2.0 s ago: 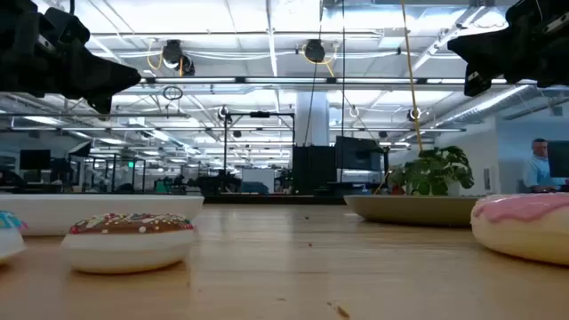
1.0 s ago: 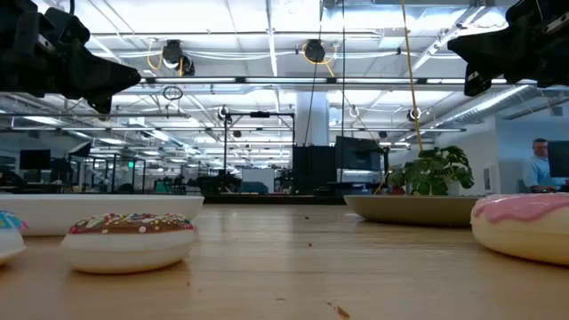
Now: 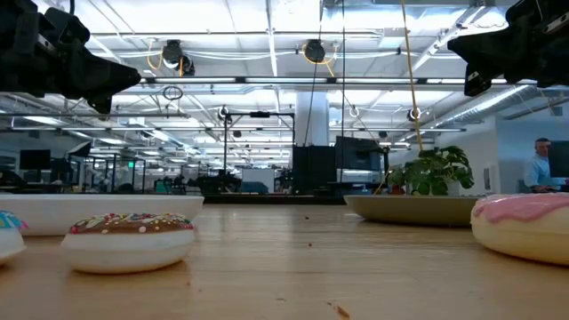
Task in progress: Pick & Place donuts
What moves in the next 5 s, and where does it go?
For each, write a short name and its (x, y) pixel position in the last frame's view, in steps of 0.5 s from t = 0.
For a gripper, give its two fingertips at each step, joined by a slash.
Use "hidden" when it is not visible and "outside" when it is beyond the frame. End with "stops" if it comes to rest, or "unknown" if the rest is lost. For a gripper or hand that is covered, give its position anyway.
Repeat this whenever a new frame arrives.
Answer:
robot's left gripper: (142, 76)/(139, 73) (142, 76)/(139, 73) (142, 76)/(139, 73) (142, 76)/(139, 73) (142, 76)/(139, 73) (142, 76)/(139, 73) (142, 76)/(139, 71) (145, 3)/outside (150, 32)/(150, 28) (1, 19)/outside outside

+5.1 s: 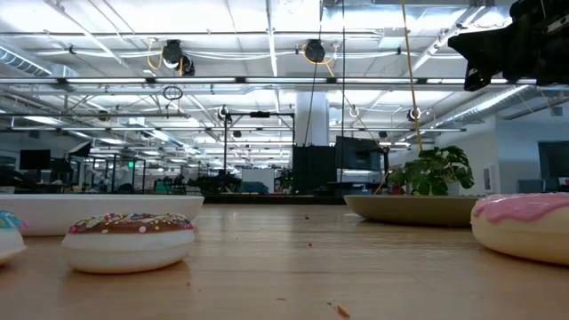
red-iced donut: hidden hidden hidden hidden hidden hidden hidden hidden (37, 26) (115, 114) (145, 174)
robot's left gripper: outside outside outside outside outside outside outside outside (61, 59)/(16, 23) (125, 134)/(105, 131) (150, 197)/(134, 205)

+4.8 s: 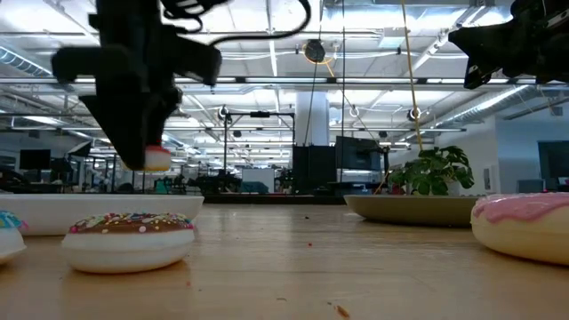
red-iced donut: (146, 158) (144, 197) stops
chocolate donut with sprinkles: (129, 243) (129, 243) (129, 243) (129, 243) (129, 243) (129, 243) (129, 243) (129, 243) (129, 243) (129, 243) (132, 194)
robot's left gripper: (154, 172)/(138, 177) (147, 208)/(129, 218) (150, 207)/(130, 219) (163, 134)/(139, 126) (124, 25)/(113, 13) outside (156, 88)/(153, 86) (201, 117)/(154, 94) (188, 204)/(57, 207) (193, 243)/(77, 278) (172, 259)/(76, 291)

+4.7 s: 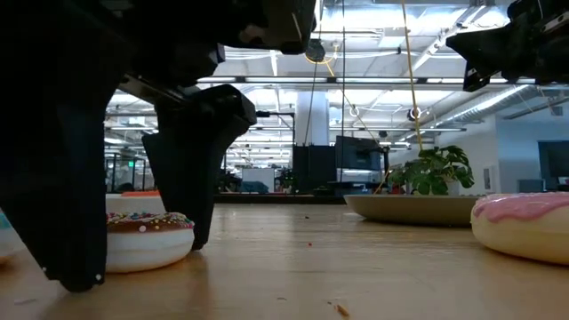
chocolate donut with sprinkles: (129, 243) (134, 161) (139, 96) hidden hidden (73, 113) (60, 181) (58, 203) (57, 208) stops
robot's left gripper: (197, 254)/(77, 296) (154, 263)/(86, 285) (172, 74)/(140, 47) (115, 10)/outside (114, 15)/outside (104, 137)/(93, 128) (89, 202)/(76, 202) (81, 218)/(68, 222) (91, 215)/(63, 221) (109, 108)/(86, 83) (85, 1)/outside

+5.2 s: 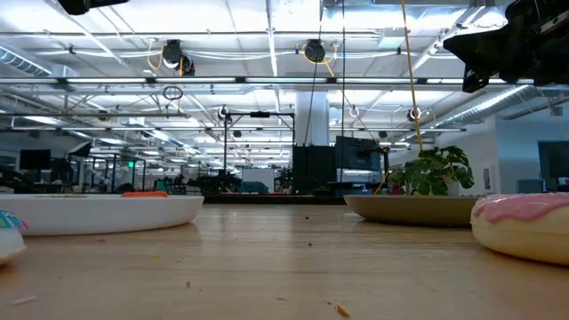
robot's left gripper: (78, 11)/(77, 10) outside outside outside outside outside outside outside outside outside outside

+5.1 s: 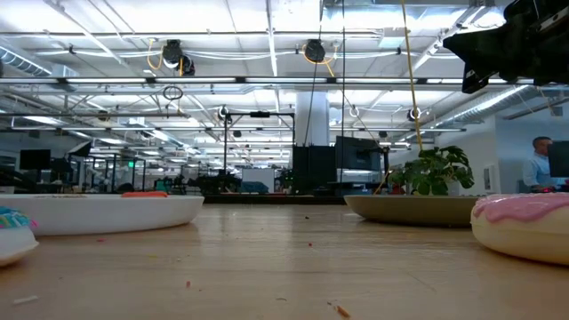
pale pink donut with sprinkles: hidden hidden (100, 38) (103, 123) (87, 173) (86, 188) (86, 204) stops
robot's left gripper: outside outside (100, 53)/(90, 38) (125, 138)/(114, 139) (100, 189)/(83, 197) (97, 215)/(78, 225) (113, 203)/(72, 224) (148, 86)/(127, 53) outside outside outside

